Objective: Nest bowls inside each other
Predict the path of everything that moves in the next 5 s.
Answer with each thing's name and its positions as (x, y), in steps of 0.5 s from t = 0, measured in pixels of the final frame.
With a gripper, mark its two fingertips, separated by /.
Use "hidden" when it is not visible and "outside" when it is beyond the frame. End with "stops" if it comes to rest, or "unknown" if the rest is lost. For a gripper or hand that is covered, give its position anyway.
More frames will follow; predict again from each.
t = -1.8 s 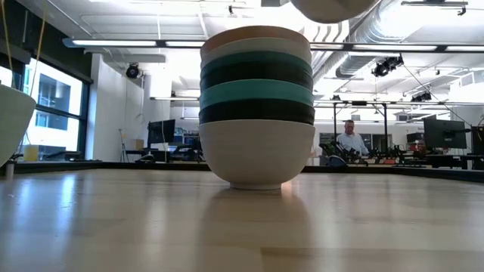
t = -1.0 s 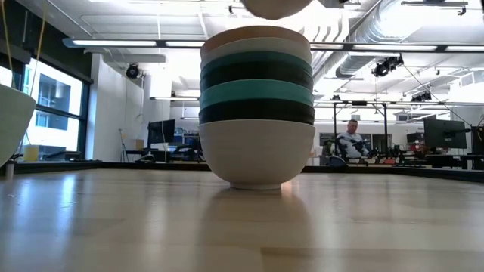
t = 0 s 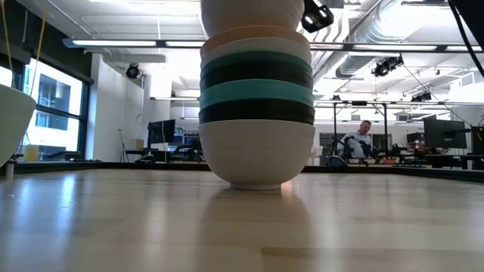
cream bowl: (257, 152) (257, 152) (257, 152) (257, 152) (259, 152) (266, 152) (269, 153) (270, 153) (266, 152) stops
black bowl: (257, 131) (257, 131) (257, 131) (257, 131) (259, 131) (267, 131) (269, 131) (270, 131) (266, 129) stops
turquoise bowl: (256, 114) (256, 114) (256, 114) (256, 114) (258, 114) (267, 114) (270, 114) (270, 114) (266, 111) stops
black bowl: (256, 98) (256, 98) (256, 98) (256, 98) (259, 98) (268, 97) (270, 97) (271, 97) (267, 94) stops
dark teal bowl: (256, 88) (256, 88) (256, 88) (256, 88) (259, 87) (270, 87) (271, 87) (271, 87) (268, 83) stops
beige bowl: (256, 76) (256, 76) (256, 76) (256, 76) (259, 75) (271, 75) (272, 74) (272, 74) (269, 69) stops
peach bowl: (256, 64) (256, 64) (256, 64) (256, 64) (259, 64) (272, 63) (273, 63) (273, 63) (270, 57) stops
off-white bowl: (253, 13) (252, 14) (253, 14) (256, 16) (261, 21) (275, 39) (275, 43) (274, 46) (271, 41) stops
robot's right gripper: (286, 36)/(286, 36) (285, 38)/(285, 38) (286, 35)/(286, 35) (286, 37)/(286, 37) (286, 38)/(286, 38) (304, 60)/(304, 60) (303, 61)/(303, 61) (302, 62)/(302, 62) (300, 69)/(300, 69) (294, 57)/(299, 62) (281, 22)/(289, 33)

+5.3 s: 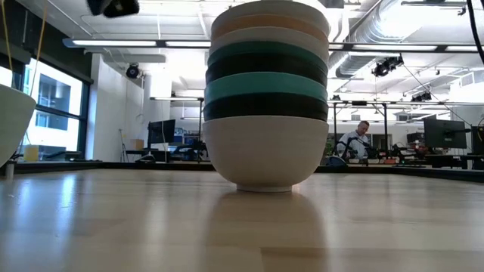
pale green bowl: (4, 127) (4, 127) (4, 127) (4, 127) (3, 109) (59, 73) (129, 33) (204, 1) (236, 2) (255, 2) (267, 4)
robot's left gripper: outside (69, 24)/outside (23, 72)/outside (12, 82)/outside outside outside outside outside (239, 0)/(239, 0) outside outside

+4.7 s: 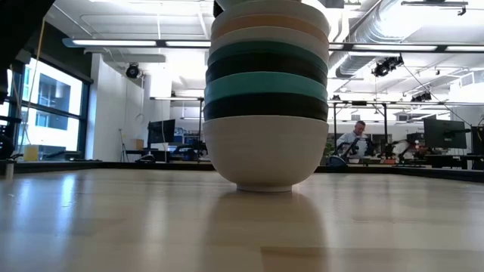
cream bowl: (265, 152) (265, 152) (263, 151) (254, 148) (250, 150) stops
black bowl: (265, 128) (265, 128) (263, 128) (253, 125) (250, 126) stops
turquoise bowl: (265, 110) (265, 110) (263, 110) (253, 107) (250, 108) stops
black bowl: (266, 93) (266, 93) (263, 92) (252, 90) stops
dark teal bowl: (267, 82) (267, 82) (264, 81) (252, 79) stops
beige bowl: (268, 68) (268, 68) (265, 68) (252, 66) stops
peach bowl: (269, 56) (269, 56) (266, 56) (251, 54) stops
off-white bowl: (270, 43) (270, 43) (266, 43) (251, 41) stops
pale green bowl: (259, 2) (272, 5) (259, 13) (250, 27) (251, 21) (253, 25) stops
robot's left gripper: outside outside (256, 21)/(256, 21) (247, 34)/(247, 34) (248, 31)/(248, 27) (252, 29)/(253, 23) (253, 33)/(257, 14) outside outside outside outside

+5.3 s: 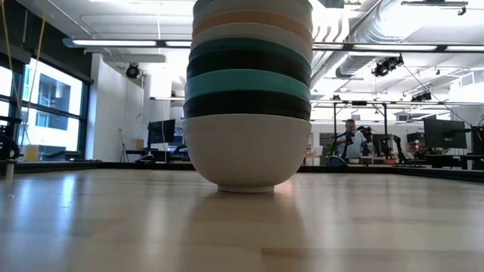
robot's right gripper: outside outside outside (414, 2)/(413, 10) outside/(426, 12) outside outside/(411, 5) (400, 20)/(392, 30) (384, 37)/(386, 40) outside outside

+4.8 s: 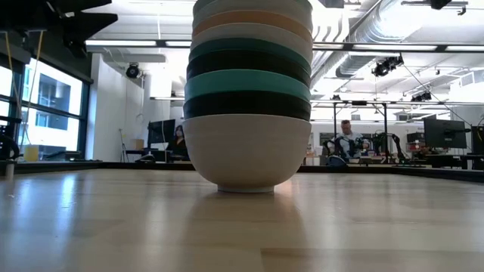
robot's left gripper: outside outside (124, 0)/outside outside outside outside outside outside outside (131, 1)/outside outside
robot's right gripper: outside outside outside outside outside outside outside outside/(395, 4) (396, 21)/(383, 31) (390, 67)/(380, 74) (401, 68)/(387, 76)

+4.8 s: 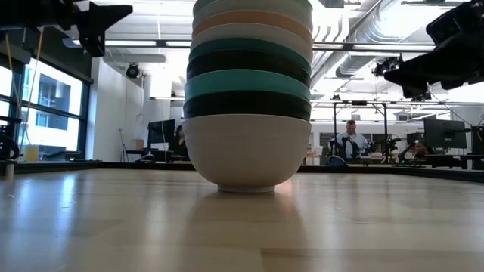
robot's left gripper: outside outside outside outside outside outside (133, 10)/(126, 4) (129, 20)/(129, 19) (121, 19)/(120, 18) (134, 27)/(132, 26) (136, 33)/(135, 32)
robot's right gripper: (398, 70)/(385, 77) (404, 66)/(389, 75) (403, 64)/(388, 76) (399, 61)/(386, 73) (399, 61)/(386, 74) (396, 66)/(385, 78) (391, 67)/(381, 78) (388, 72)/(387, 73) stops

